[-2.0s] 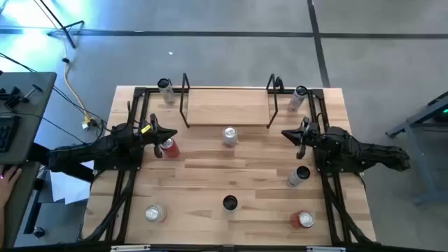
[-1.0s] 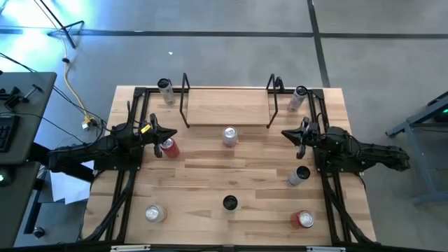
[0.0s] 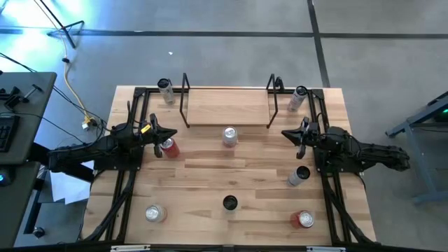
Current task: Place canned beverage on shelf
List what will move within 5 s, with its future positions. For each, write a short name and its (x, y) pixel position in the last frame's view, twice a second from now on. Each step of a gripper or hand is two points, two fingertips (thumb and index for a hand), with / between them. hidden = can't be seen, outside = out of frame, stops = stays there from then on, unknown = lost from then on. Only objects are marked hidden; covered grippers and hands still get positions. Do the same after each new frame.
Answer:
silver and pink can: (230, 137) (230, 137) (230, 137) (230, 137) (230, 137) (230, 137) (230, 137) (230, 137) (230, 137) (230, 137) (223, 130)
robot's left gripper: (177, 131)/(177, 131) (177, 131)/(177, 131) (177, 129)/(177, 129) (174, 125)/(174, 125) (185, 117)/(185, 117) (209, 122)/(209, 122) (221, 120)/(221, 122) (229, 124)/(233, 136) (229, 124)/(234, 136) (229, 125)/(232, 135) (223, 121)/(225, 132)

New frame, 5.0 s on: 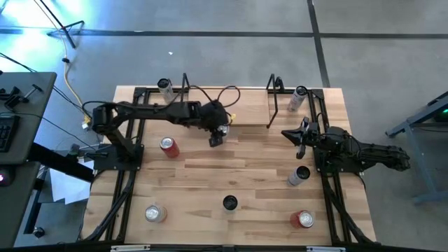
silver and pink can: (223, 130) (214, 114) (208, 97) (205, 95) (201, 91) stops
human hand: outside outside (175, 247)/(173, 238) (175, 238)/(173, 229) (171, 231)/(168, 221) (169, 228)/(166, 219) (169, 227)/(166, 217) (169, 225)/(166, 216) (168, 226)/(165, 216) (167, 227)/(164, 217) (169, 230)/(164, 221)
robot's left gripper: (223, 121)/(225, 132) (214, 103)/(215, 114) (209, 87)/(210, 97) (208, 86)/(208, 95) (204, 79)/(204, 88) (203, 81)/(204, 90) (204, 80)/(204, 90) (203, 78)/(205, 88) (203, 79)/(204, 90) (201, 77)/(204, 89) (199, 76)/(203, 87)

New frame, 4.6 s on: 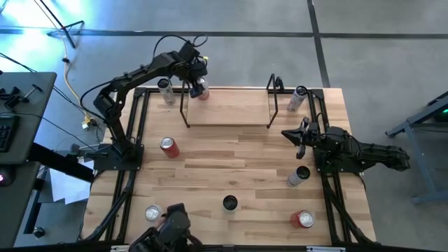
human hand: (167, 228)/(164, 218) (170, 231)/(164, 222) (175, 236)/(169, 229) (188, 247)/(185, 241) (184, 243)/(180, 236) (186, 246)/(182, 241) (184, 246)/(180, 240) (182, 248)/(178, 242) outside outside outside
robot's left gripper: (201, 77)/(204, 88) (200, 76)/(204, 87) (204, 73)/(208, 84) (217, 86)/(218, 86) (211, 81)/(211, 81) (212, 90)/(212, 90) (212, 87)/(212, 87) (210, 88)/(210, 88) (199, 131)/(199, 131) (176, 182)/(176, 182) (156, 219)/(156, 219)

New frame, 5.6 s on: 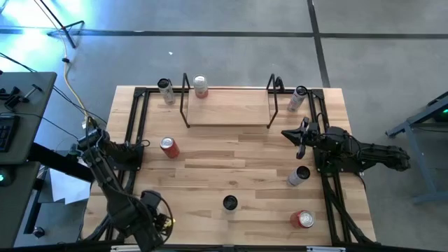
robot's left gripper: (146, 216)/(159, 222) (143, 210)/(158, 214) (143, 210)/(157, 214) (145, 211)/(159, 214) (144, 209)/(158, 213) (147, 207)/(161, 212) (145, 209)/(159, 213) (146, 209)/(160, 214) (152, 203)/(162, 211) (169, 190)/(173, 202) (180, 184)/(181, 196)

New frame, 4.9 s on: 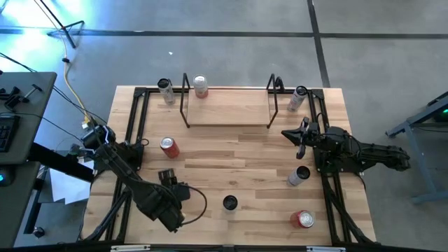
silver and pink can: hidden hidden hidden (204, 115) (201, 108) (201, 105) (200, 104) stops
robot's left gripper: (179, 184)/(181, 196) (184, 174)/(186, 187) (201, 140)/(200, 152) (202, 108)/(202, 119) (199, 95)/(199, 105) (200, 95)/(199, 105) (198, 94)/(198, 104) (197, 92)/(197, 103) (197, 89)/(197, 102) (200, 84)/(200, 97) (199, 86)/(204, 98)

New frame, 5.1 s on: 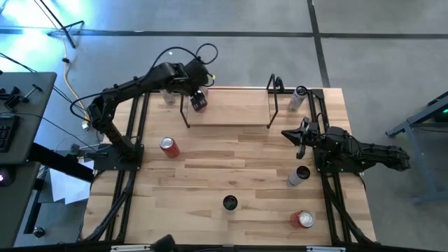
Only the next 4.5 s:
robot's left gripper: (195, 87)/(200, 96) (197, 89)/(198, 90) (202, 92)/(202, 92) (205, 94)/(205, 94) (209, 91)/(209, 91) (212, 92)/(212, 92) (209, 87)/(209, 87) (205, 85)/(205, 85) (208, 84)/(208, 84) (214, 115)/(214, 115)

